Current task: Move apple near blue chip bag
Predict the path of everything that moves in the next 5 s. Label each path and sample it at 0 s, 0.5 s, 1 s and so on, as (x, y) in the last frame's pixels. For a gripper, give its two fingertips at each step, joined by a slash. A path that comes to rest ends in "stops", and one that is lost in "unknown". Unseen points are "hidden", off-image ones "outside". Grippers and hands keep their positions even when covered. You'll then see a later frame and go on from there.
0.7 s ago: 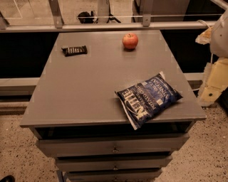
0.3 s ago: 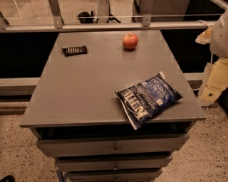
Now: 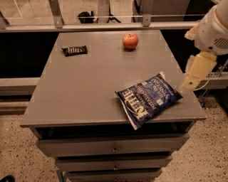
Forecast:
red apple: (130, 41) (130, 41) (130, 41) (130, 41) (130, 41) (131, 40) (132, 38) (132, 34) (135, 36) (140, 43) (146, 53)
robot gripper: (184, 91)/(182, 87) (163, 76)/(161, 73) (146, 63)/(144, 61) (133, 54)/(132, 52) (127, 52)/(131, 44) (124, 49)/(133, 36) (125, 44)/(130, 33) (126, 42)/(131, 30) (130, 45)/(135, 31) (137, 53)/(140, 38) (143, 63)/(145, 47)

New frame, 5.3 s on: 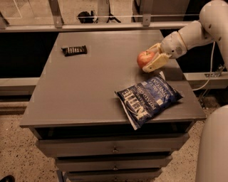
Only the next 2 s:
red apple: (146, 60) (146, 64) (146, 68) stops
blue chip bag: (148, 100) (149, 101) (152, 104) stops
robot gripper: (144, 70)/(145, 53) (146, 74)/(143, 53) (153, 80)/(142, 51) (163, 73)/(155, 42) (172, 65)/(167, 32)

